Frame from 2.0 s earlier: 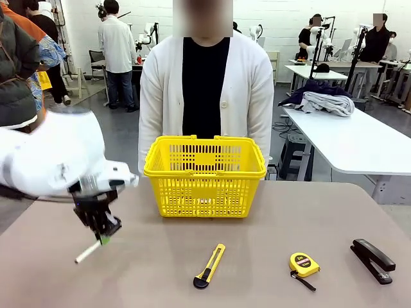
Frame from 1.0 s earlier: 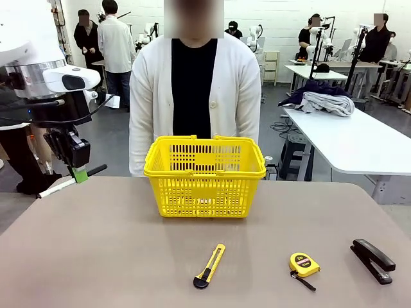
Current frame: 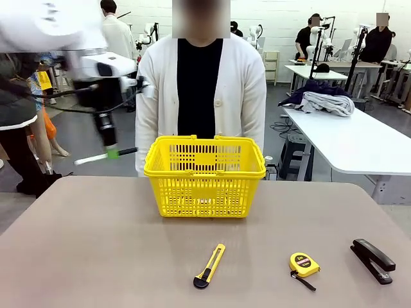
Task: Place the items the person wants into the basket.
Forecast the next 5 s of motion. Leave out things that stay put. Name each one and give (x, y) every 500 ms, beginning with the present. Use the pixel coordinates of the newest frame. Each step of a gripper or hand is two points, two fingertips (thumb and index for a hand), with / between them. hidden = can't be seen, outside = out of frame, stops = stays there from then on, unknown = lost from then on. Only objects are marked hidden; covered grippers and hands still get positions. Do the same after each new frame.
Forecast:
white marker with black cap: (106, 156) (161, 144) (179, 145) (187, 154) (189, 165) (189, 200) stops
robot's left gripper: (109, 159)/(108, 157) (165, 146)/(166, 144) (184, 147)/(184, 145) (191, 156)/(191, 154) (193, 168)/(193, 166) (192, 172)/(193, 167) (191, 173)/(193, 162) (191, 172)/(192, 160) (164, 143)/(163, 129) (77, 155)/(76, 133) (61, 177)/(60, 154)

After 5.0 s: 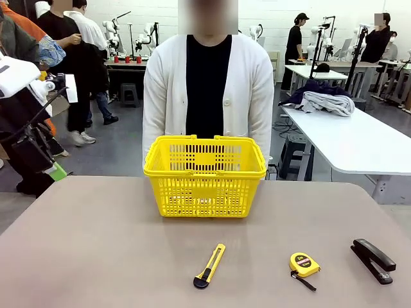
person's hand: outside outside outside outside outside outside (292, 160)/(290, 171) (325, 195)/(347, 217) (331, 204)/(358, 228) (328, 203)/(354, 227) (324, 202)/(350, 225)
robot's left gripper: (61, 177)/(60, 154) (62, 176)/(61, 154) (61, 175)/(61, 153) outside outside outside stops

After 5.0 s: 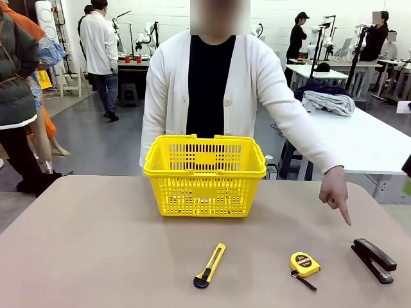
black stapler: (373, 261) (373, 261) (373, 261) (373, 261) (373, 261) (373, 261) (374, 261) (375, 261) (390, 229) (410, 189) (408, 167)
person's hand: (324, 202)/(350, 225) (319, 199)/(345, 221) (319, 198)/(344, 220) (263, 156)/(262, 166) outside outside outside outside outside outside outside
robot's right gripper: outside (409, 214)/(376, 217) (394, 238)/(364, 241) (394, 237)/(363, 240) (395, 247)/(364, 250) (393, 256)/(362, 259) (387, 261)/(368, 263) (379, 263)/(375, 264) (391, 251)/(380, 252) outside/(410, 190) outside/(410, 174)

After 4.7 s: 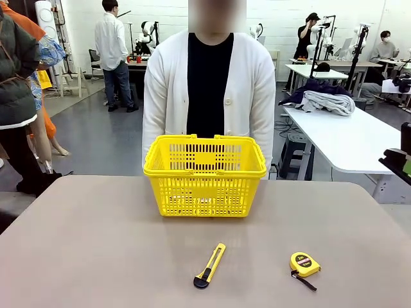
black stapler: (409, 171) (407, 165) (405, 158) (323, 123) (252, 122) (229, 130) (229, 131) (222, 135) (208, 150) (201, 169) (201, 181)
robot's right gripper: outside outside/(410, 173) outside/(409, 166) (314, 113)/(312, 117) (256, 120)/(256, 124) (234, 129)/(233, 133) (233, 130)/(233, 134) (227, 131)/(227, 136) (210, 152)/(210, 157) (205, 166)/(206, 169) (203, 176)/(204, 180)

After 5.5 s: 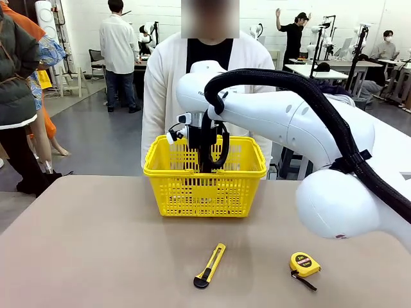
robot's right gripper: (203, 177)/(206, 184) (202, 173)/(206, 182) (204, 150)/(206, 160) (217, 123)/(214, 130) (230, 125)/(222, 129) (252, 158)/(241, 159) (298, 204)/(286, 216) (312, 197)/(300, 210) (311, 197)/(299, 211) (314, 192)/(304, 206) (373, 158)/(392, 172)

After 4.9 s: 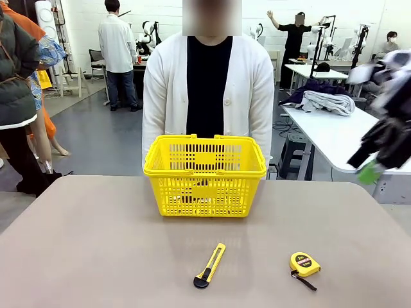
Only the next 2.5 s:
robot's right gripper: (357, 165)/(367, 178) outside outside outside stops

